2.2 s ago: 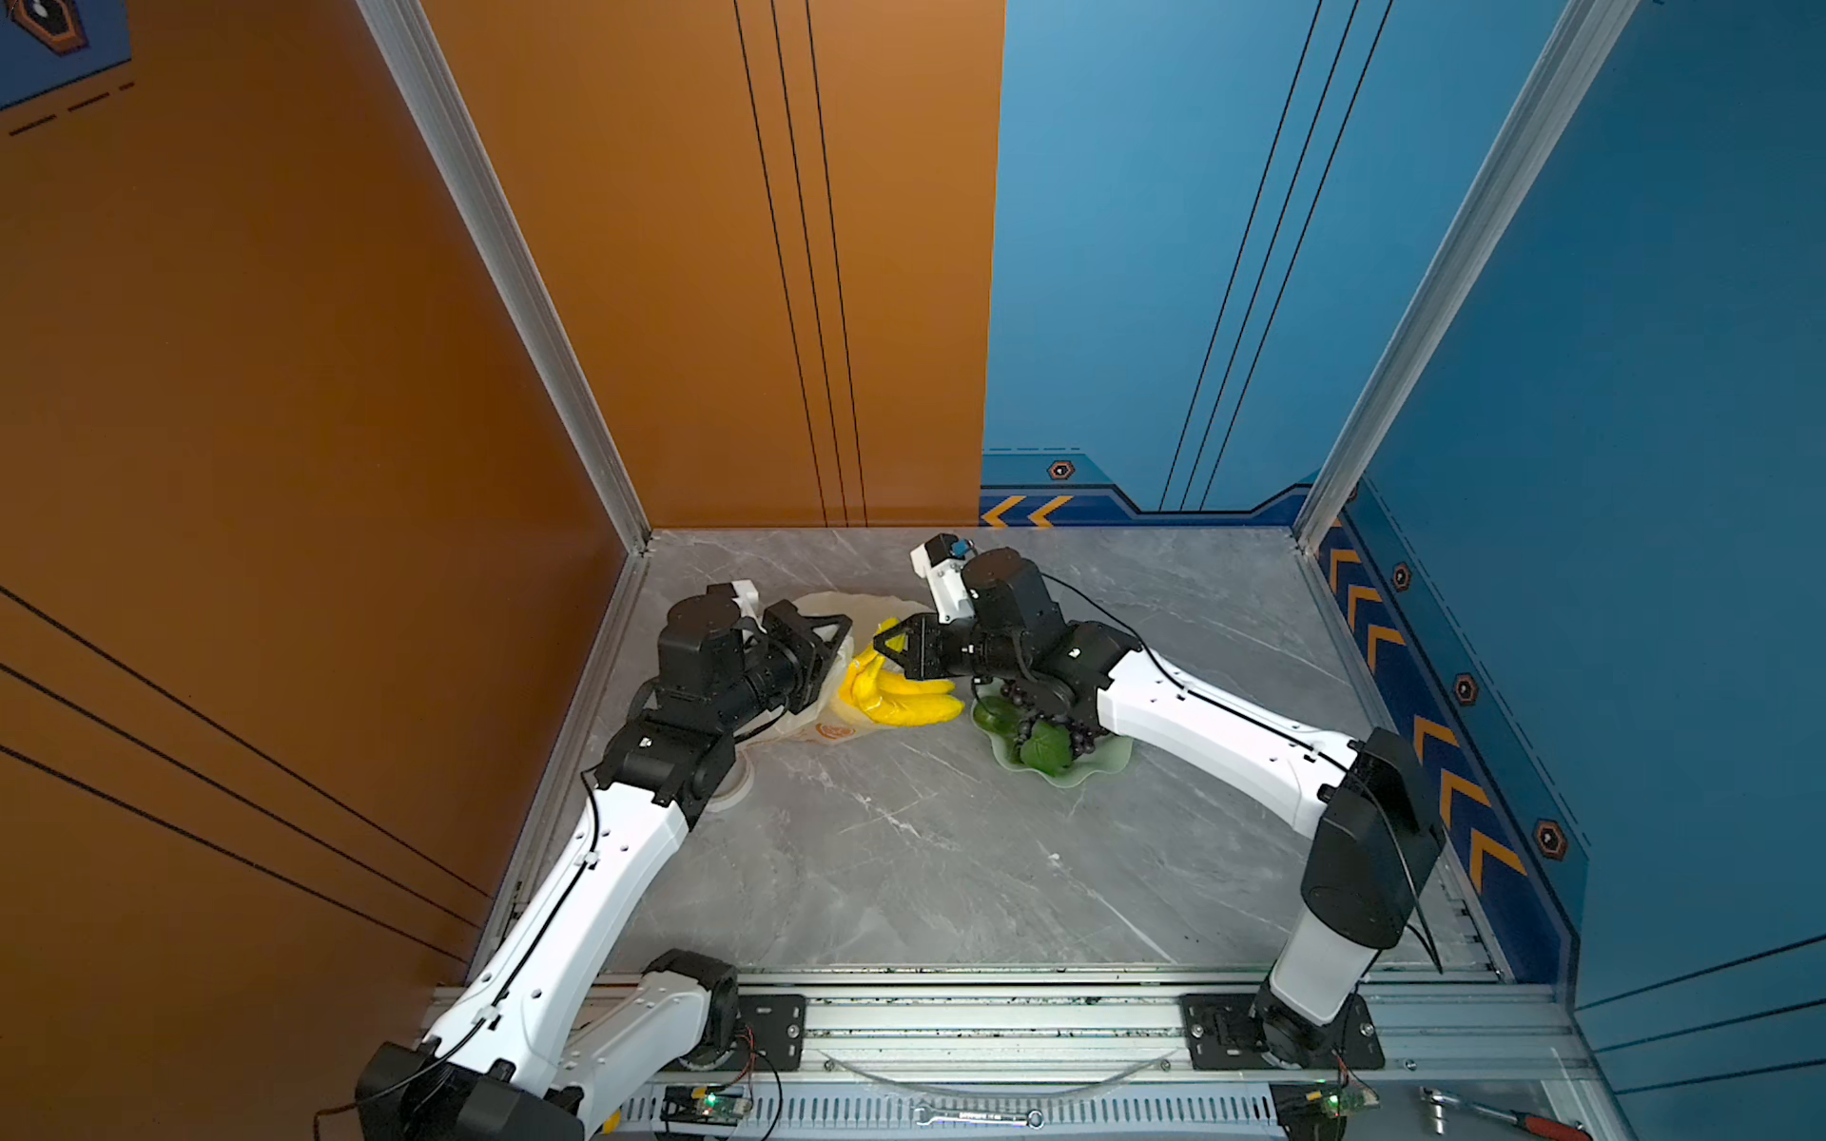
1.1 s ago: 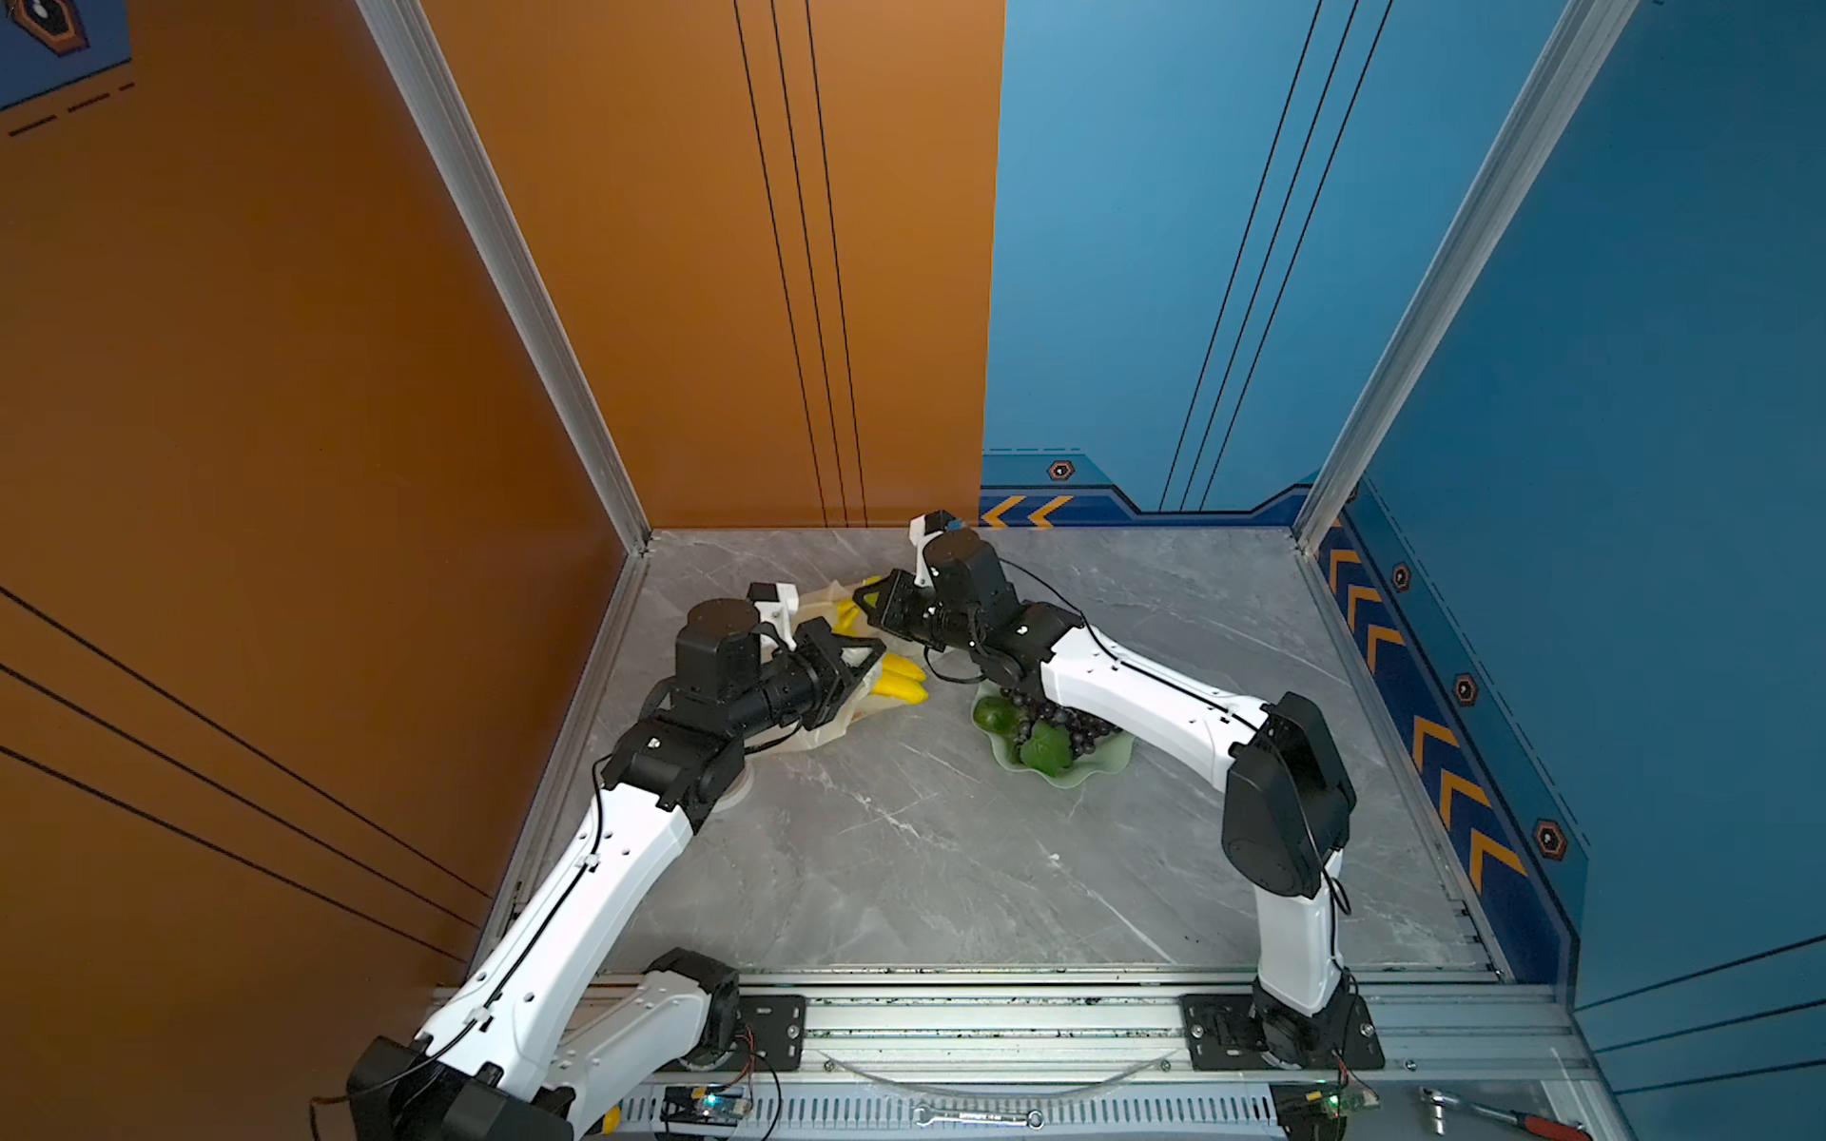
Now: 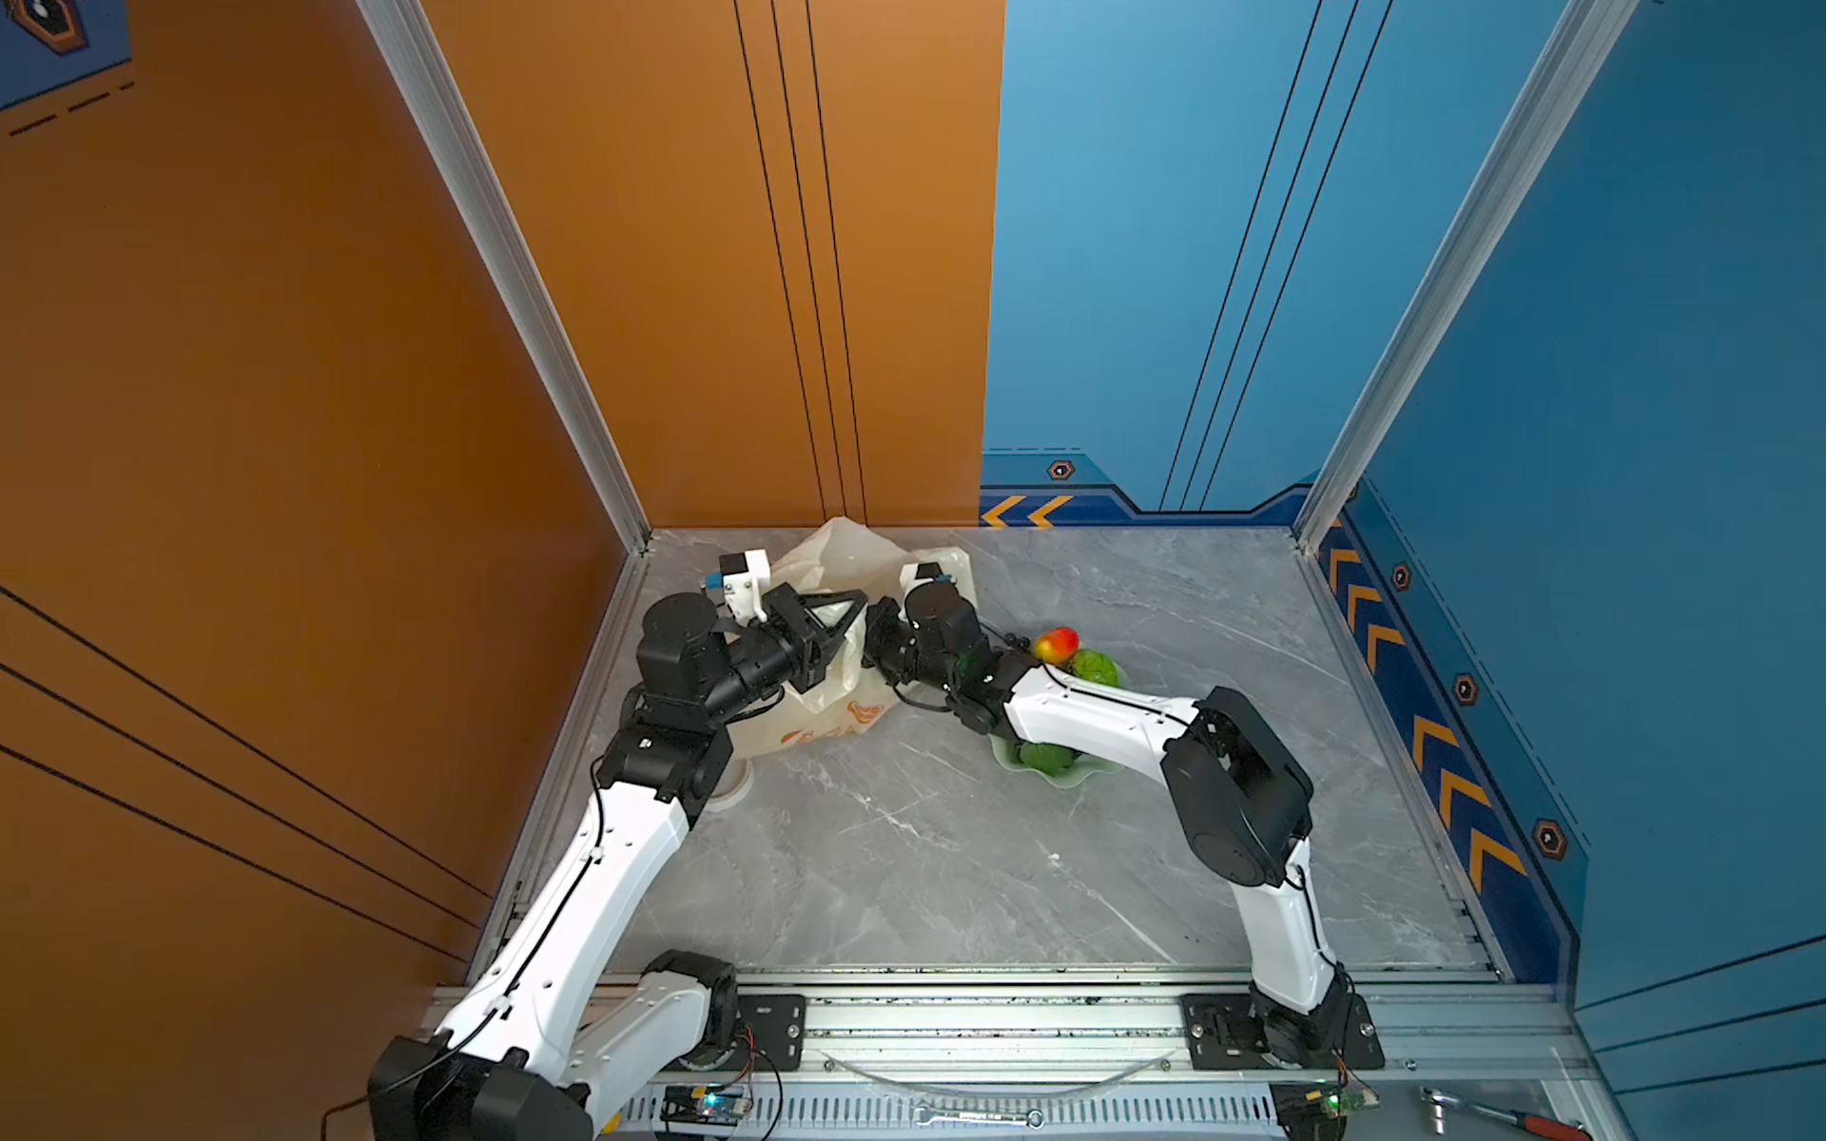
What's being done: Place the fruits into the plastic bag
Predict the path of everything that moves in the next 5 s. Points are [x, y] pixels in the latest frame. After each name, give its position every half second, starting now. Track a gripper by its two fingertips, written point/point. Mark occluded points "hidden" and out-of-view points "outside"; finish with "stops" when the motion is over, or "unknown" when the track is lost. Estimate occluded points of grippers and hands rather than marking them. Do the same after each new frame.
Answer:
yellow banana bunch: hidden [873, 693] [864, 707] [862, 733] stops
translucent plastic bag: [839, 639] [836, 673] [833, 685] [856, 682] stops
left gripper: [862, 596]/[862, 602] [836, 619]/[836, 625] [822, 645]/[822, 650] [819, 685]/[819, 690] stops
right gripper: [853, 633]/[862, 650] [836, 619]/[864, 659] [864, 596]/[887, 613] [959, 573]/[979, 590] [1016, 637]/[1046, 660] [1028, 667]/[1073, 691] [1025, 672]/[1073, 693] [1033, 673]/[1073, 693] [1040, 673]/[1070, 693] [1043, 666]/[1065, 690] [1044, 659]/[1060, 686]

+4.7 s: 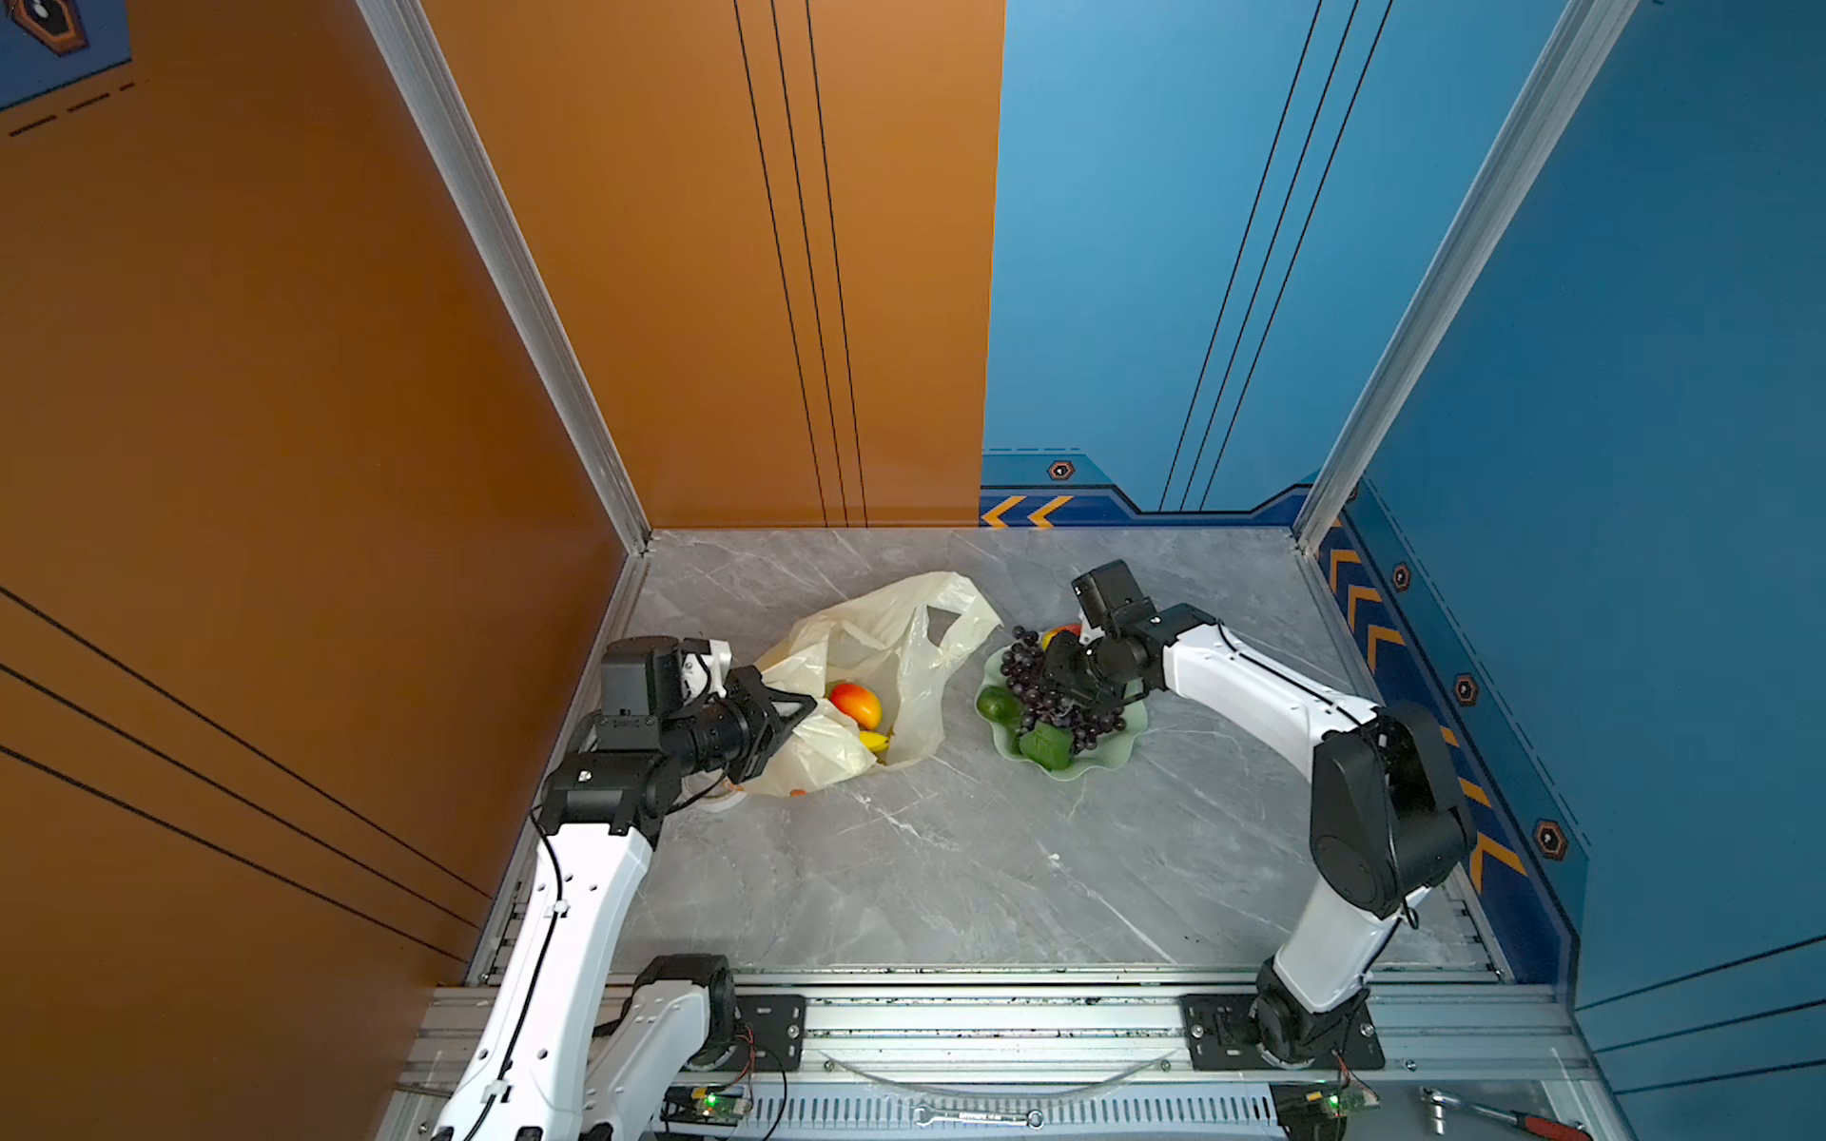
large dark grape bunch: [1041, 676] [1041, 676] [1036, 676] [1047, 667] [1051, 633] [1027, 623] [953, 643] [878, 663] [836, 677] [829, 685] [827, 693]
right gripper: [1044, 662]/[1061, 687] [1044, 657]/[1059, 685] [1041, 665]/[1059, 690] [1059, 653]/[1070, 679] [1072, 623]/[1081, 644] [1049, 615]/[1055, 635] [967, 630]/[975, 651] [885, 645]/[896, 667] [831, 654]/[844, 683] [825, 655]/[843, 687] [904, 634]/[926, 654]

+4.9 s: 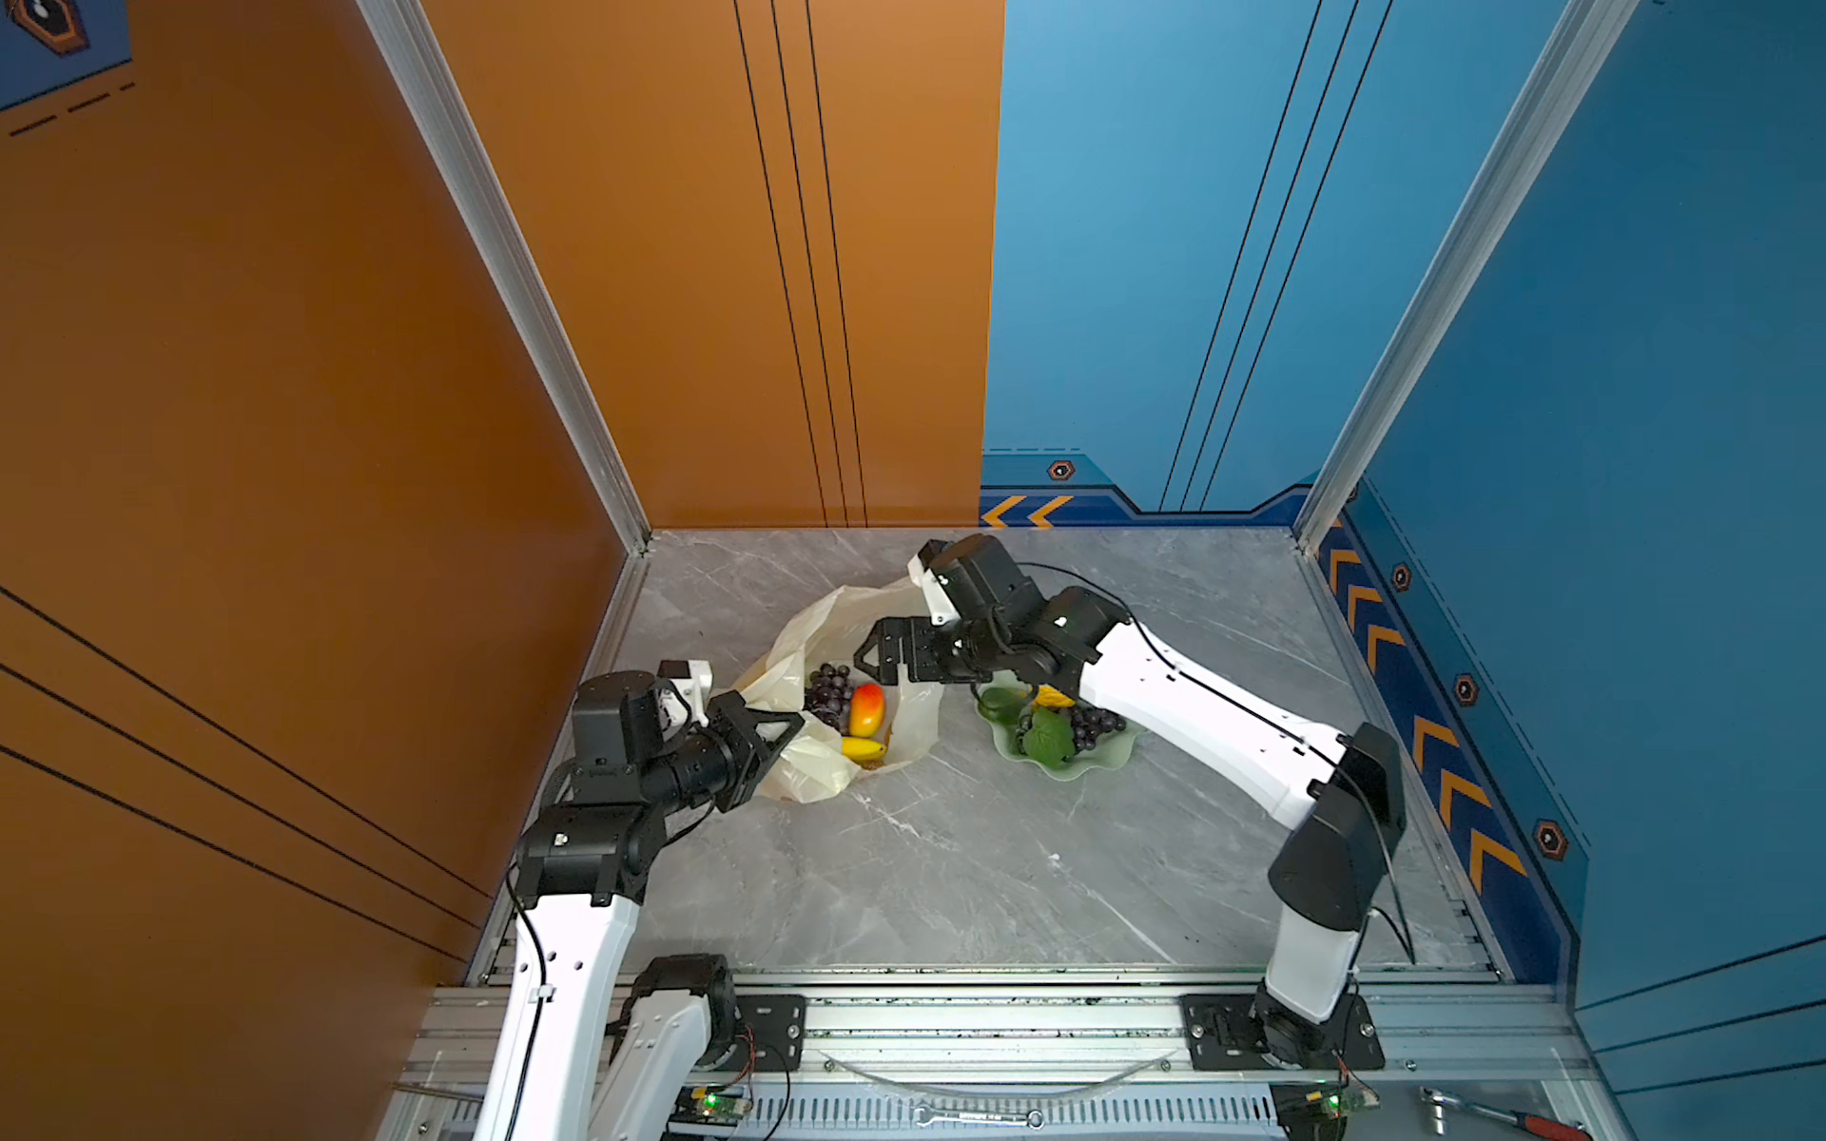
right gripper: [856, 650]/[876, 670] [1036, 590]/[1061, 608] [1052, 625]/[1094, 633] [1031, 625]/[1103, 633] [1029, 629]/[1106, 638] [1035, 637]/[1107, 644] [1037, 641]/[1103, 645] [1039, 644]/[1098, 647] [1041, 648]/[1093, 648] [1053, 625]/[1099, 630] [1050, 599]/[1076, 610]

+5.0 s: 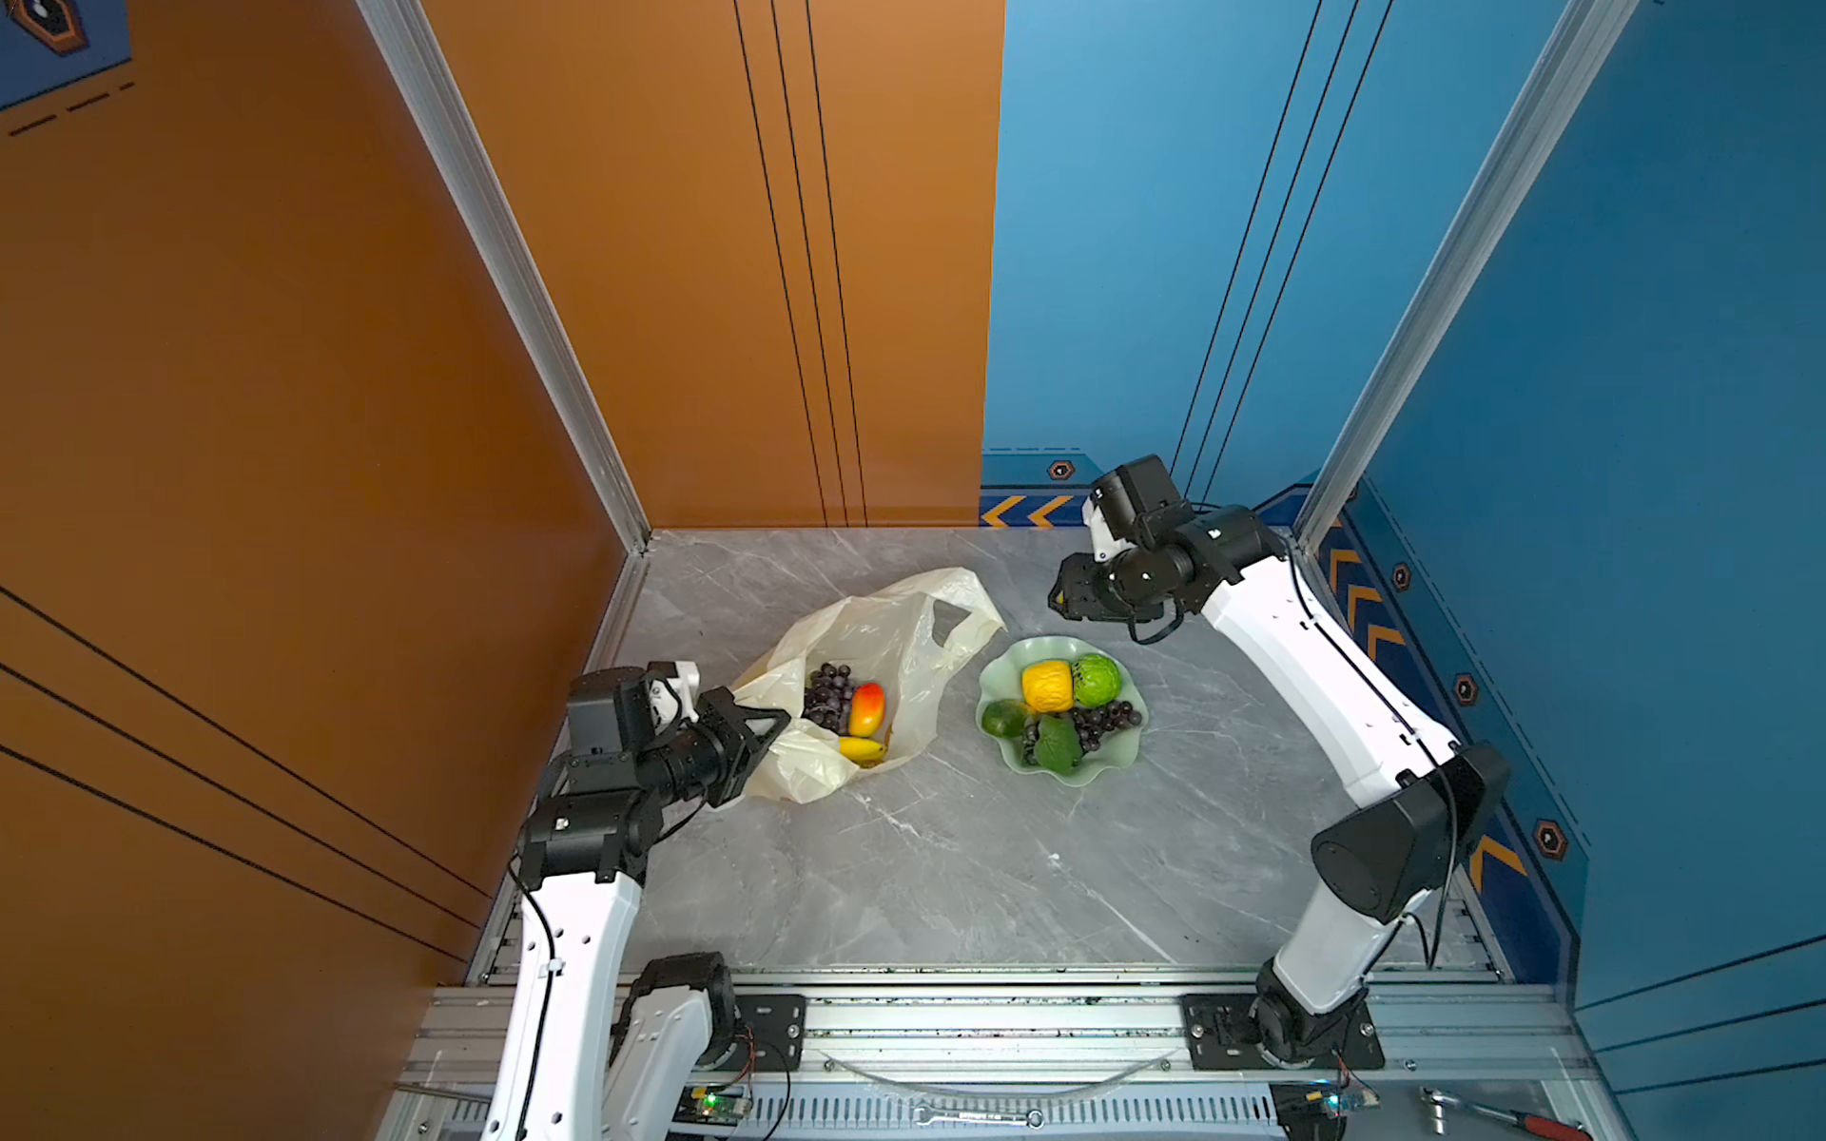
red-yellow peach: hidden [990, 596] [939, 632] [876, 676] [857, 676] [849, 678] [851, 685] [858, 690] [865, 695] stops
right gripper: [1050, 599]/[1076, 610] [983, 592]/[992, 613] [922, 623]/[926, 648] [862, 665]/[864, 690] [842, 667]/[847, 690] [832, 667]/[840, 693] [821, 666]/[837, 697] [889, 652]/[910, 682] [1012, 631]/[1033, 654] [1106, 628]/[1131, 643] [1085, 663]/[1131, 678]

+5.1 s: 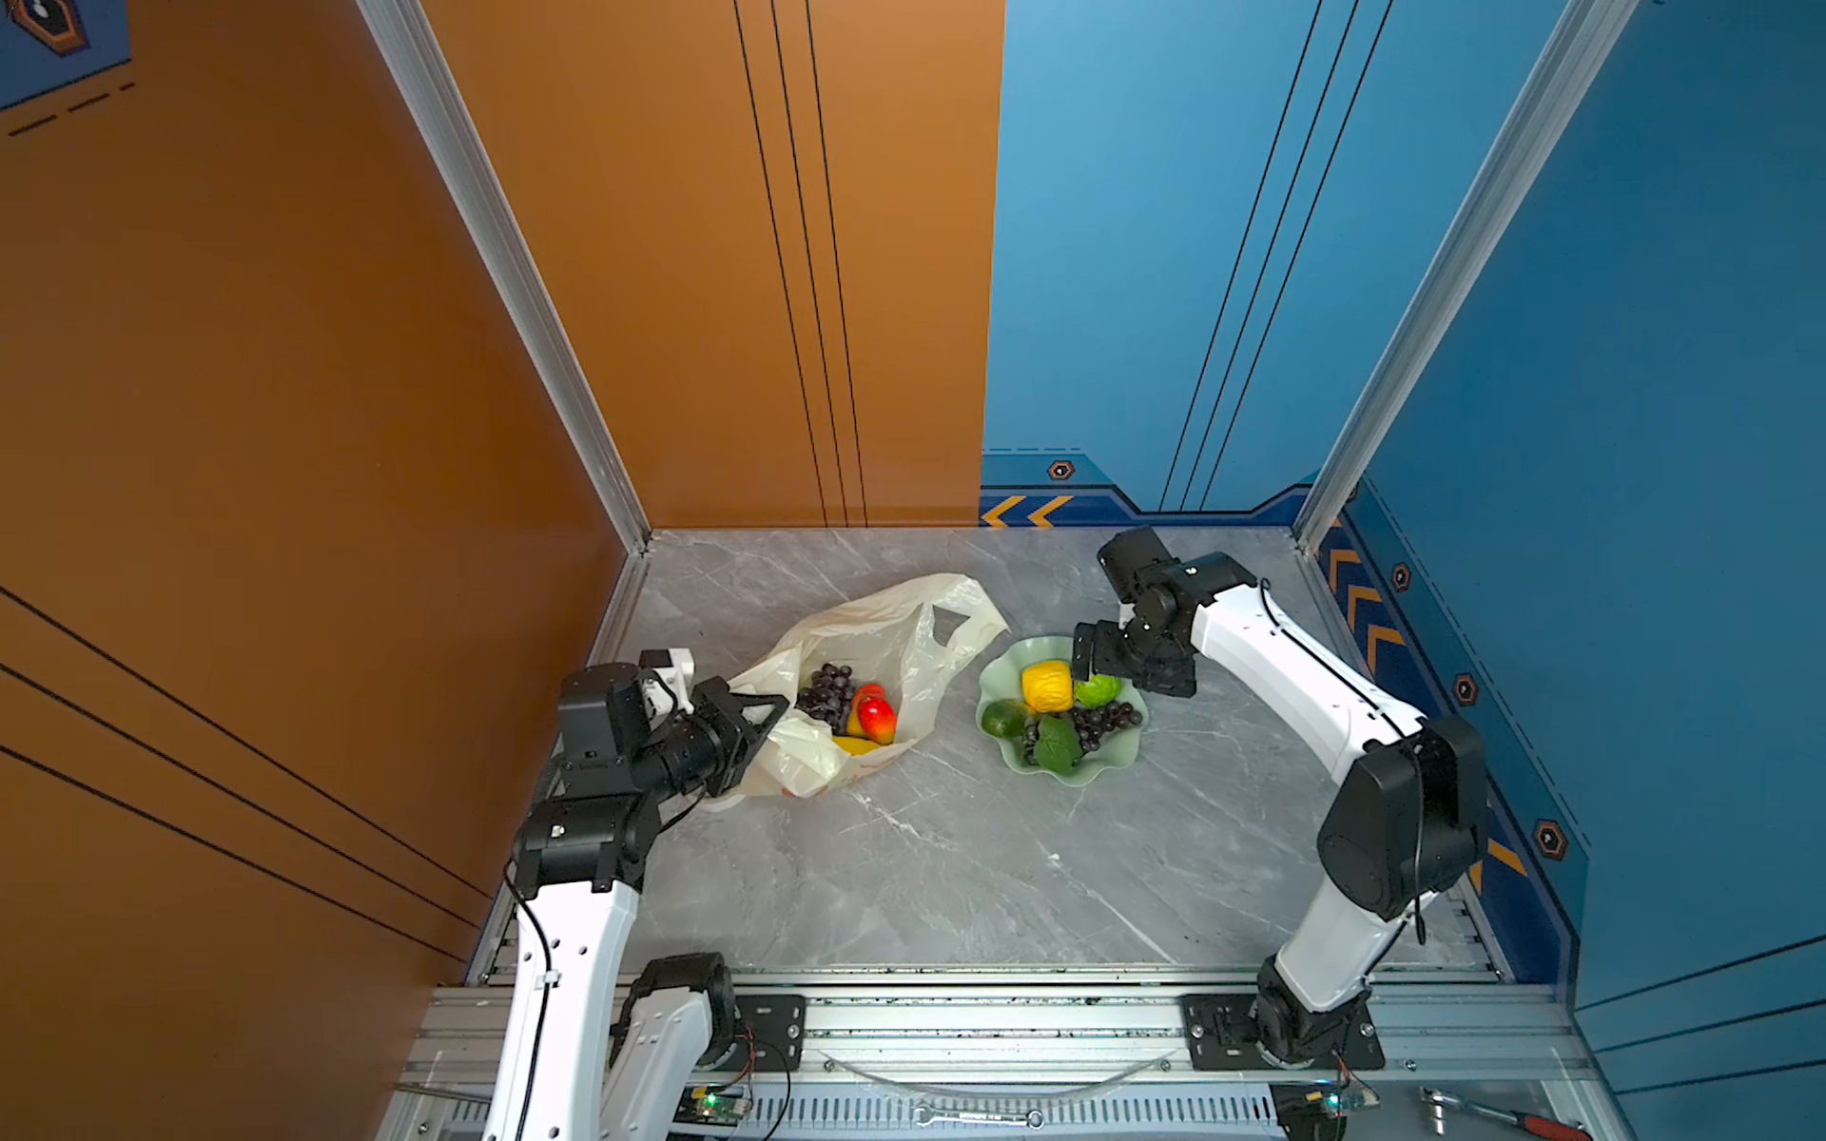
bumpy light green fruit: [1096, 679] [1096, 679] [1096, 681] [1096, 682] [1096, 682] [1093, 676] [1093, 619] [1047, 562] [969, 555] [907, 589] [867, 658]
right gripper: [1078, 670]/[1130, 685] [1061, 679]/[1130, 693] [1064, 669]/[1128, 686] [1068, 669]/[1124, 685] [1072, 670]/[1119, 685] [1073, 662]/[1116, 676] [1073, 605]/[1113, 622] [1033, 542]/[1064, 568] [957, 539]/[972, 557] [895, 575]/[909, 590] [850, 645]/[868, 659]

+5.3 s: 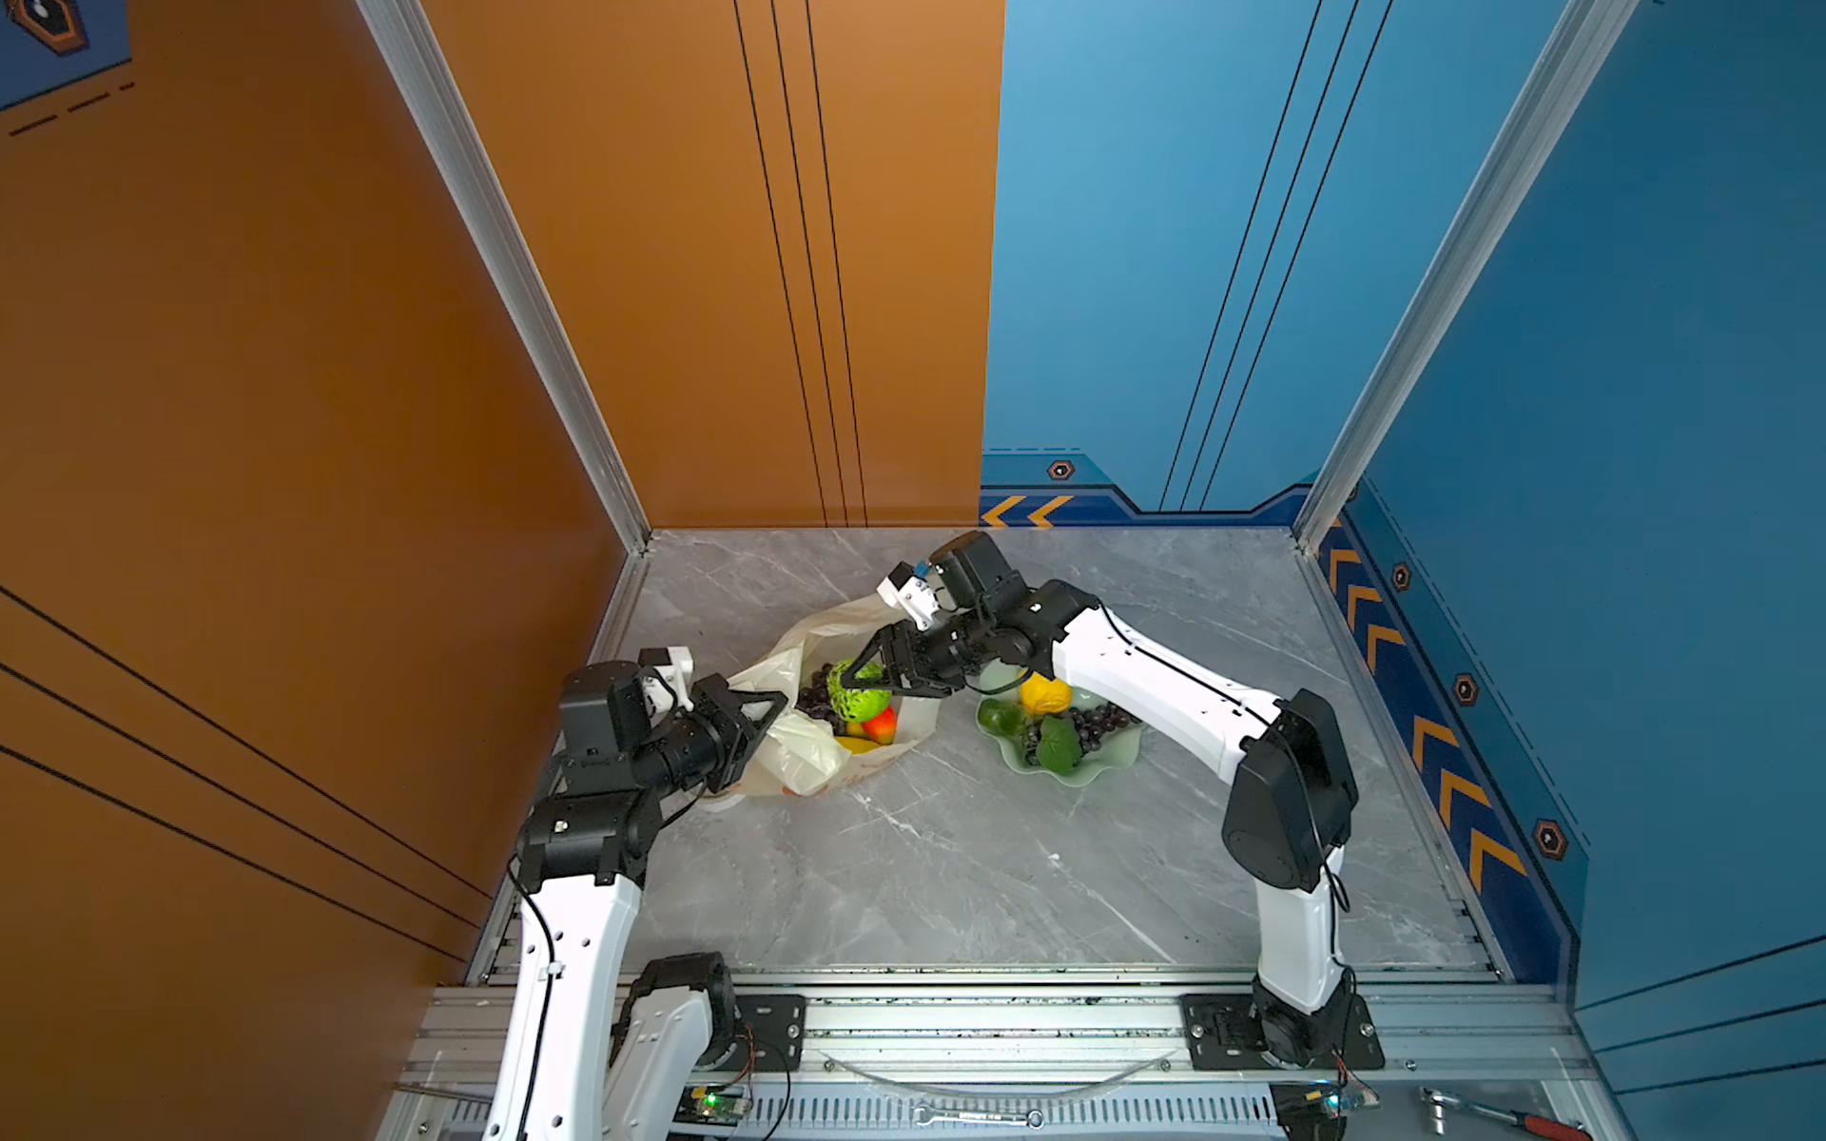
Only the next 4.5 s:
bumpy light green fruit: [862, 690] [867, 702] [860, 689] [849, 681] [832, 668] [825, 651] stops
right gripper: [842, 676]/[864, 690] [845, 685]/[873, 696] [839, 669]/[869, 685] [830, 654]/[861, 674] [810, 648]/[837, 673] [796, 644]/[820, 675] [801, 633]/[831, 660] [813, 619]/[850, 639] [882, 641]/[915, 665] [943, 653]/[972, 679]

